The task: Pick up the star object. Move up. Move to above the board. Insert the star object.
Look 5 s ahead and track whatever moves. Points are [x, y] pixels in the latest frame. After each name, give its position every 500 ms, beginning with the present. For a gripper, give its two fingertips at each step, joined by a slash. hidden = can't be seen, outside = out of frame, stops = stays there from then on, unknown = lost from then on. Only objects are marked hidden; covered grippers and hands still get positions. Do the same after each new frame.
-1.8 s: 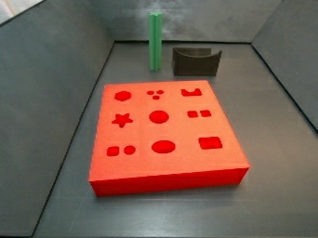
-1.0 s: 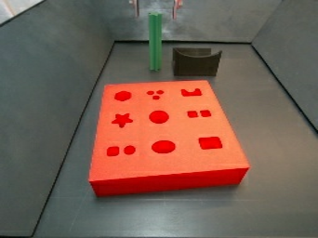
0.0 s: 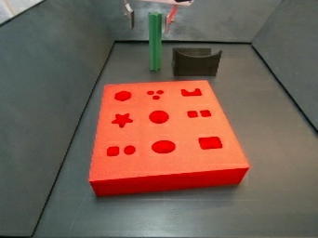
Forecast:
green star peg: [156, 41] [151, 41] [148, 41] [149, 42] [150, 31] [149, 18] [148, 6] [148, 1] [149, 3] [150, 5] [150, 9]
gripper: [166, 33]/[136, 29] [157, 31]/[143, 29] [156, 30]/[143, 29] [157, 31]/[143, 30] [159, 20]/[145, 19] [158, 4]/[143, 3] outside outside outside outside outside

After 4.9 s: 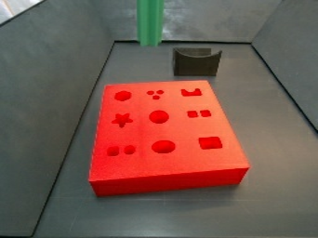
green star peg: [151, 6] [146, 21] [142, 33] [137, 44] [136, 53] [133, 58] [126, 62] [123, 66] [115, 71] [113, 73] [113, 73]
gripper: outside outside outside [151, 28]/[129, 21] [151, 42]/[130, 35] [146, 48]/[126, 40] [138, 48]/[118, 41] [136, 55]/[116, 48] [128, 61]/[109, 53] [123, 64]/[104, 56] [125, 62]/[106, 55]

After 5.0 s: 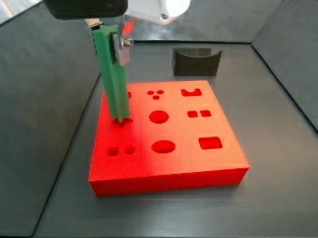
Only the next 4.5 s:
green star peg: [113, 73] [114, 74] [114, 75] [116, 76] [116, 77] [116, 80] [115, 87] [117, 95] [119, 100] [121, 103]
gripper: [125, 62]/[106, 55] [126, 63]/[107, 55] [126, 65]/[107, 58] [127, 66]/[107, 58] [129, 66]/[108, 59] [127, 70]/[107, 62] [126, 75]/[107, 68] [130, 86]/[111, 78] [133, 94]/[116, 86] [134, 94]/[116, 86]

